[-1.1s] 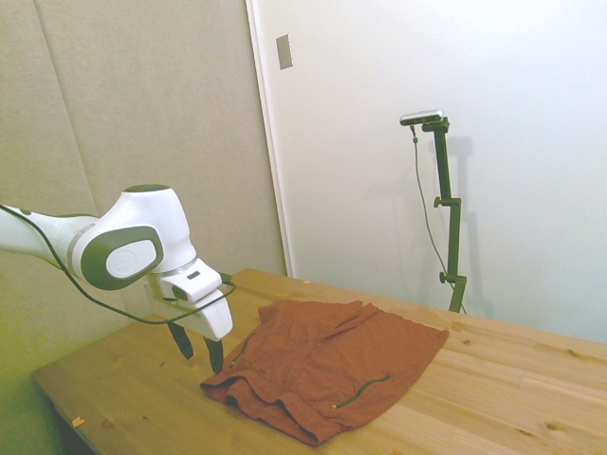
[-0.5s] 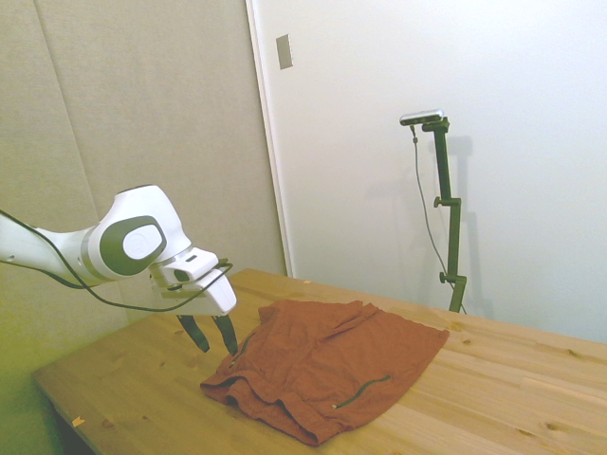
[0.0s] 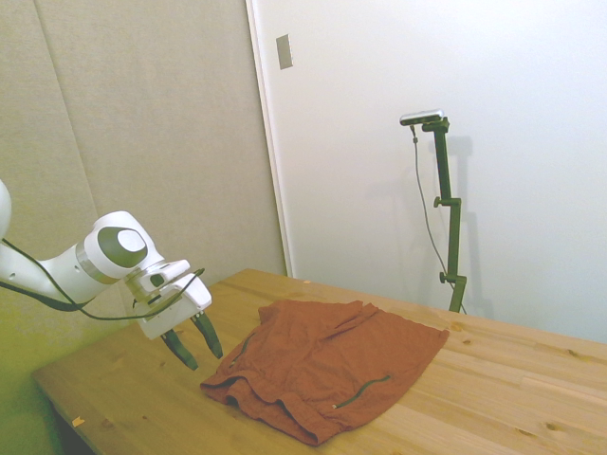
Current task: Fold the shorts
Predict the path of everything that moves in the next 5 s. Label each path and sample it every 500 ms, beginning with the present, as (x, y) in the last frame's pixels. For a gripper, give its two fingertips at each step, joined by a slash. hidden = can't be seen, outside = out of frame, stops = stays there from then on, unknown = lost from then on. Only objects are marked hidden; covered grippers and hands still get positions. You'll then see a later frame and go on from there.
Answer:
gripper: (218, 354)/(196, 365) (217, 370)/(194, 383) (235, 373)/(212, 385) (233, 372)/(213, 381) (222, 376)/(211, 382) (211, 379)/(211, 380) (207, 346)/(207, 346) (246, 328)/(246, 328) (297, 409)/(297, 409) (312, 415)/(307, 413) (293, 338)/(278, 343)

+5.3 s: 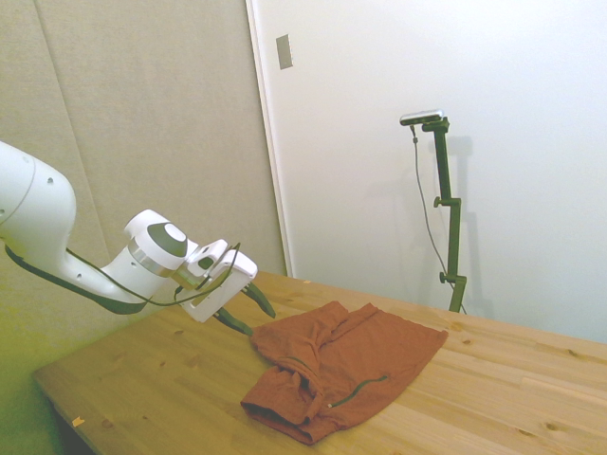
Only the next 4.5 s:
rust-red shorts: (337, 366) (337, 366) (337, 366) (338, 365) (338, 365) (339, 365) (340, 363) (342, 359) (347, 364) (349, 370)
gripper: (274, 316)/(256, 329) (265, 311)/(244, 328) (276, 314)/(255, 332) (286, 315)/(264, 332) (280, 318)/(264, 329) (272, 325)/(267, 328) (276, 312)/(276, 312) (324, 276)/(324, 276) (384, 276)/(384, 276) (429, 299)/(424, 301)

